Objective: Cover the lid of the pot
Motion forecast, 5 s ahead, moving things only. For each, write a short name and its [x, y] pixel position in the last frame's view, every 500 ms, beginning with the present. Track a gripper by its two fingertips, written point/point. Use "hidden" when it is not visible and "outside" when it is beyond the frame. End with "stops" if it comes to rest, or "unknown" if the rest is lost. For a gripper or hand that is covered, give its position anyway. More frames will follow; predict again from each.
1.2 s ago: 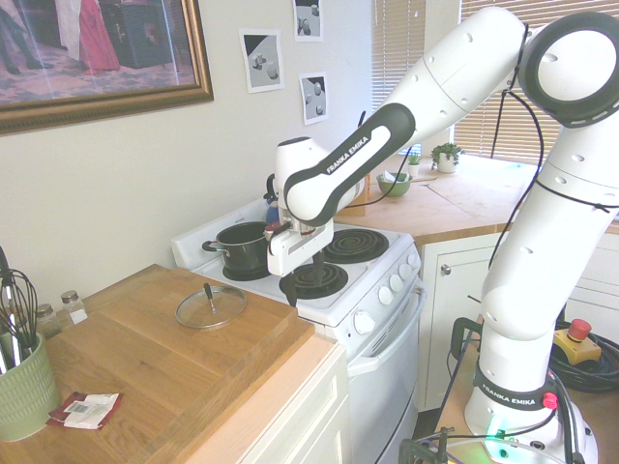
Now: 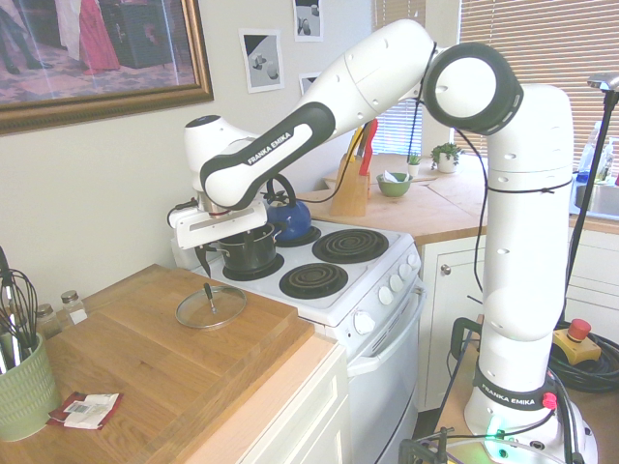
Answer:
glass pot lid: [211, 305] [211, 305] [211, 305] [210, 305] [209, 302] [208, 300] [224, 269] [240, 237] [248, 220] [245, 228] [244, 232]
robot gripper: [210, 276]/[252, 263] [205, 286]/[242, 275] [200, 296]/[232, 286] [197, 301]/[223, 294] [200, 298]/[216, 293] [203, 295]/[209, 292] [219, 265]/[225, 262] [236, 232]/[241, 231] [244, 215]/[249, 214] [241, 222]/[246, 221] [239, 227]/[244, 226]

